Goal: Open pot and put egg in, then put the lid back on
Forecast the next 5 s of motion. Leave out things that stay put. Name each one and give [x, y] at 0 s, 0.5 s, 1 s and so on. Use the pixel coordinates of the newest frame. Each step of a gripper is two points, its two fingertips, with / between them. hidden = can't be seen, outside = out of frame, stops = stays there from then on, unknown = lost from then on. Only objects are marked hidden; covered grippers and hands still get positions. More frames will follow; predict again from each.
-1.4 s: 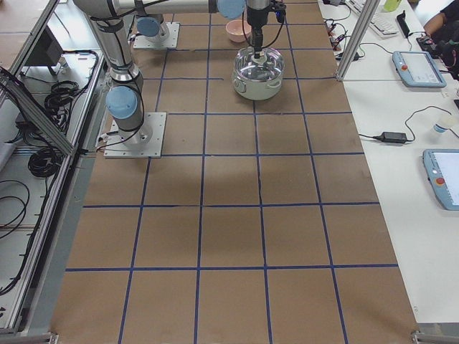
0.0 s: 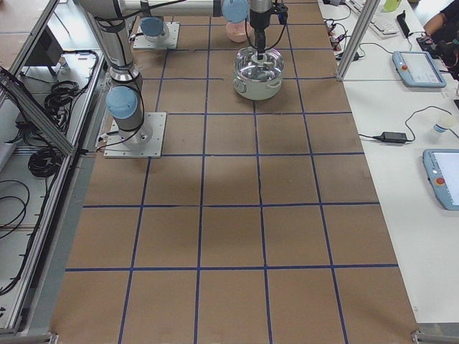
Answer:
robot's left gripper: [240, 8]/[241, 16] [240, 17]/[240, 25] [243, 19]/[240, 28] [241, 23]/[236, 31] [239, 27]/[234, 34] [240, 27]/[234, 34] [241, 27]/[233, 34] [242, 28]/[233, 34] stops
robot's right gripper: [258, 46]/[260, 59] [261, 43]/[263, 55] [265, 38]/[268, 50] [264, 39]/[266, 51] [262, 43]/[265, 56] [262, 46]/[264, 59] [261, 48]/[263, 60] [261, 50]/[263, 61] [260, 52]/[261, 62] [260, 55]/[261, 61] [263, 51]/[264, 57]

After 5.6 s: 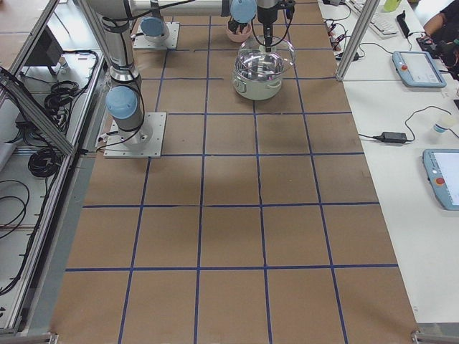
glass pot lid: [267, 54] [266, 59] [265, 64] [264, 69] [266, 75] [266, 83] [267, 91] [267, 92] [268, 89] [268, 79] [266, 59]
brown egg: [238, 32] hidden hidden hidden hidden hidden hidden hidden hidden [261, 67] [261, 67]
robot's left gripper: [240, 33]/[234, 36] [241, 32]/[235, 35] [244, 26]/[238, 29] [247, 18]/[243, 22] [252, 19]/[250, 24] [256, 32]/[254, 37] [261, 47]/[259, 52] [261, 53]/[260, 59] [263, 43]/[262, 53] [259, 7]/[258, 17] outside
robot's right gripper: [268, 43]/[269, 51] [269, 50]/[269, 57] [265, 54]/[265, 62] [265, 56]/[265, 64] [267, 63]/[267, 71] [268, 72]/[269, 80] [268, 77]/[268, 86] [268, 77]/[268, 86] [268, 77]/[269, 86] [268, 73]/[269, 81] [268, 46]/[269, 54]

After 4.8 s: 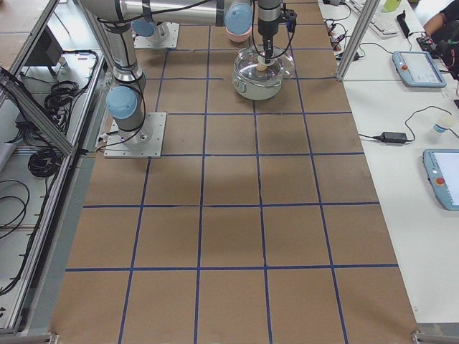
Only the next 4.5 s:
glass pot lid: [268, 65] [264, 52] [262, 49] [260, 53] [261, 55] [262, 57] [263, 59] [263, 61] stops
robot's right gripper: [267, 59]/[268, 67] [268, 39]/[270, 46] [261, 39]/[263, 46] [260, 44]/[263, 51] [263, 45]/[265, 52] [263, 48]/[266, 54] [266, 48]/[268, 55] [267, 48]/[270, 55] [269, 47]/[272, 55] [280, 49]/[282, 62]

